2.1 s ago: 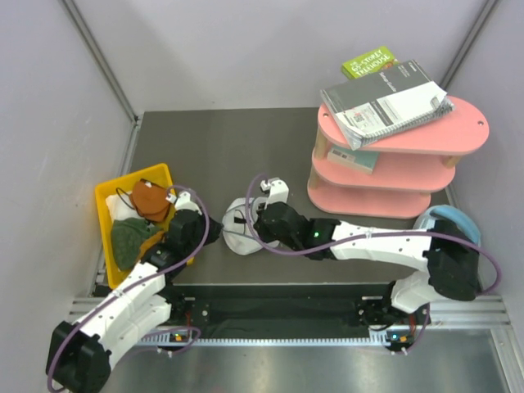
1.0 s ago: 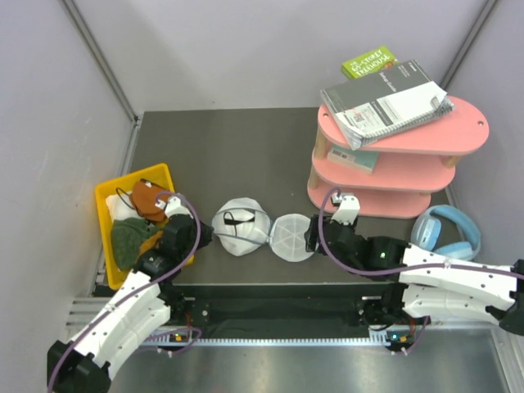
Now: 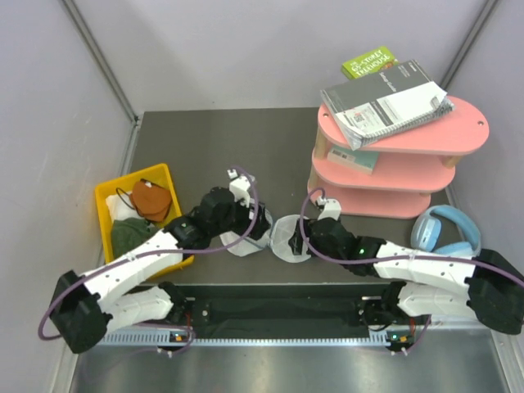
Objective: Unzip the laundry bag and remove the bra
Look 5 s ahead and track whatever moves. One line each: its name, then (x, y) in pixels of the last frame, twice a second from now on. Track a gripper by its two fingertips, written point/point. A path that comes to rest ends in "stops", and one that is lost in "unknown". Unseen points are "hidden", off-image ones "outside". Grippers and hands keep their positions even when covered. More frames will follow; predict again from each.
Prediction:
white mesh laundry bag: (264, 232) (265, 232) (265, 232) (265, 232) (265, 235) (264, 240) (265, 243) stops
white bra with black straps: (246, 223) (247, 224) (247, 224) (248, 226) (249, 234) (254, 239) (259, 237) (257, 238) stops
robot's left gripper: (248, 214)/(269, 224) (239, 216)/(260, 226) (233, 218)/(250, 225) (238, 222)/(238, 222) (249, 217)/(249, 217) (263, 217)/(263, 217) (264, 220)/(264, 220) (260, 223)/(260, 223) (258, 221)/(258, 221) (260, 222)/(260, 222) (228, 211)/(255, 215)
robot's right gripper: (290, 241)/(313, 239) (293, 242)/(316, 240) (293, 241)/(315, 240) (294, 241)/(316, 241) (294, 244)/(317, 244) (292, 242)/(315, 242) (292, 239)/(315, 238) (280, 227)/(299, 217) (259, 232)/(274, 218) (255, 223)/(257, 221) (259, 220)/(259, 220)

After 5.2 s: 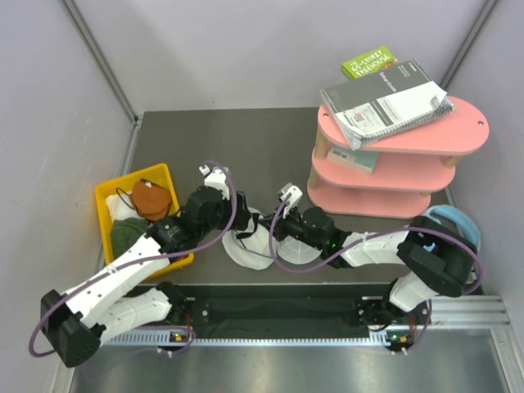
white bra with black straps: (254, 235) (254, 233) (252, 233) (259, 224) (265, 213) (264, 200) (256, 211) (249, 221) (249, 219) (250, 196) (251, 173)
robot's left gripper: (226, 211)/(249, 214) (232, 217)/(240, 218) (232, 215)/(232, 215) (227, 218)/(227, 218) (230, 218)/(230, 218) (212, 205)/(237, 204) (229, 202)/(244, 218) (243, 202)/(252, 222) (256, 205)/(258, 208) (252, 164)/(253, 165) (259, 130)/(259, 130)
robot's right gripper: (259, 220)/(259, 220) (260, 219)/(260, 219) (256, 228)/(256, 228) (273, 215)/(273, 215) (285, 199)/(285, 199) (285, 168)/(285, 168) (266, 191)/(266, 191) (260, 195)/(260, 195) (254, 198)/(254, 198) (276, 184)/(294, 170) (298, 176)/(323, 166)

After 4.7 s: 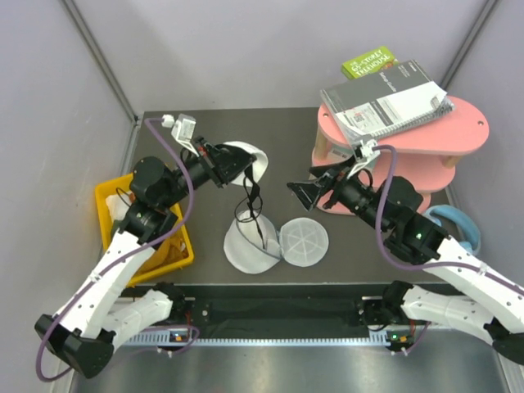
white mesh laundry bag: (274, 243) (274, 243) (274, 243) (274, 243) (274, 243) (274, 243) (274, 243) (274, 243) (274, 243) (277, 242) (281, 234)
white bra with black straps: (250, 185) (252, 167) (174, 163) (132, 176) (135, 189) (134, 196) (131, 199) (126, 204) stops
robot's left gripper: (253, 154)/(254, 155) (242, 111)/(243, 112) (148, 99)/(150, 98) (99, 143)/(101, 142) (115, 184)/(116, 183) (103, 222)/(118, 196) (102, 209)/(123, 185) (138, 193)/(162, 177) (144, 190)/(167, 176) stops
robot's right gripper: (288, 181)/(309, 168) (302, 176)/(326, 167) (307, 176)/(332, 169) (304, 184)/(328, 174) (299, 186)/(322, 176) (296, 196)/(319, 187) (308, 217)/(333, 215) (324, 238)/(343, 240) (326, 235)/(336, 236) (333, 237)/(333, 237) (341, 209)/(341, 209)

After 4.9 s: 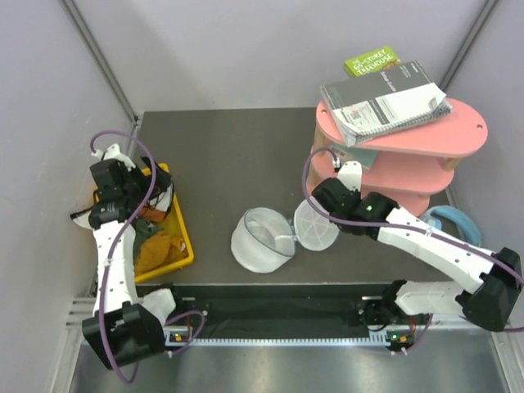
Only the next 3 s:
white mesh laundry bag: (282, 234) (270, 236) (262, 237) stops
robot's left gripper: (146, 189)/(170, 175) (148, 189)/(171, 175) (150, 190)/(173, 176) (156, 189)/(180, 177) (174, 187)/(200, 180) (176, 184)/(202, 179) (175, 180)/(201, 178)
robot's right gripper: (341, 209)/(341, 209) (305, 205)/(305, 205) (256, 222)/(256, 222) (227, 243)/(248, 232) (268, 227)/(294, 218) (313, 209)/(340, 205) (333, 207)/(362, 207)

